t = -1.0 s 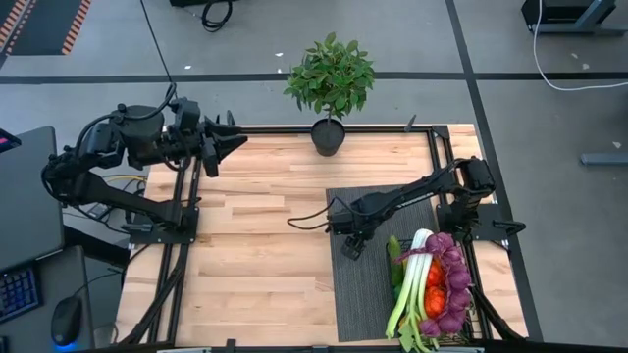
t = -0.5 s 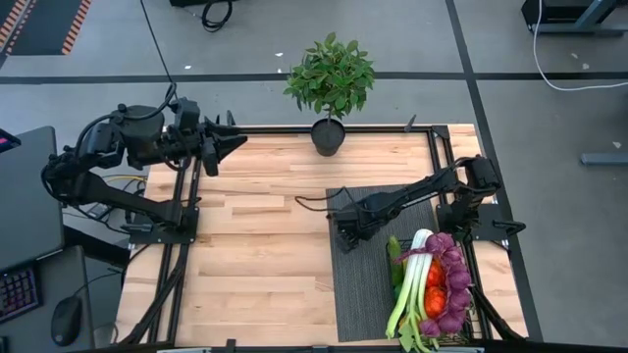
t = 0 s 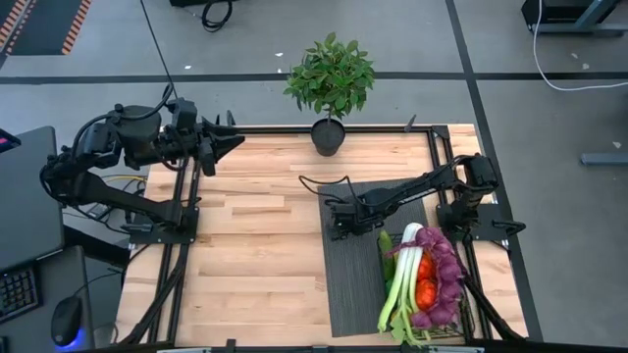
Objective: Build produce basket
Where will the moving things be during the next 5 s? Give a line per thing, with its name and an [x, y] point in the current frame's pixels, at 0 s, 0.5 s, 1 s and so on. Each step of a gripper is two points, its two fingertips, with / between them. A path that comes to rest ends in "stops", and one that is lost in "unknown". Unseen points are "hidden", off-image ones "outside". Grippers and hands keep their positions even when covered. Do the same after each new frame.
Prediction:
robot's left gripper: [241, 130]/[246, 138] [239, 130]/[243, 137] [239, 130]/[244, 137] [239, 131]/[244, 138] [238, 133]/[243, 139] [237, 139]/[243, 146] [225, 147]/[232, 155] [245, 171]/[245, 172] [231, 180]/[231, 180] [236, 192]/[236, 192] [243, 199]/[243, 199]
robot's right gripper: [342, 233]/[355, 229] [338, 225]/[351, 220] [352, 203]/[364, 195] [369, 206]/[381, 199] [369, 213]/[381, 207] [368, 209]/[381, 203] [375, 198]/[387, 191] [384, 197]/[392, 190] [377, 186]/[377, 185] [381, 176]/[381, 176] [385, 174]/[385, 174]

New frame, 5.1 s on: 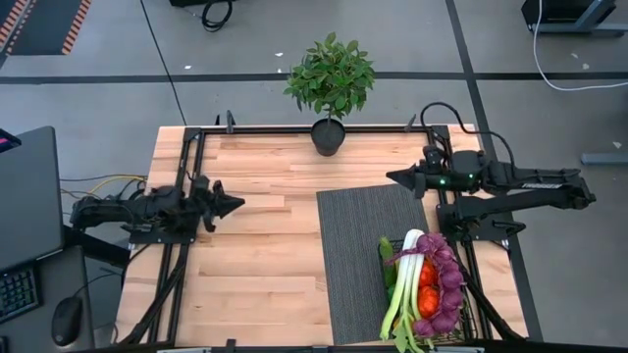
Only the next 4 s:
robot's right gripper: [386, 174]/[386, 174] [383, 193]/[383, 193] [382, 207]/[382, 207] stops

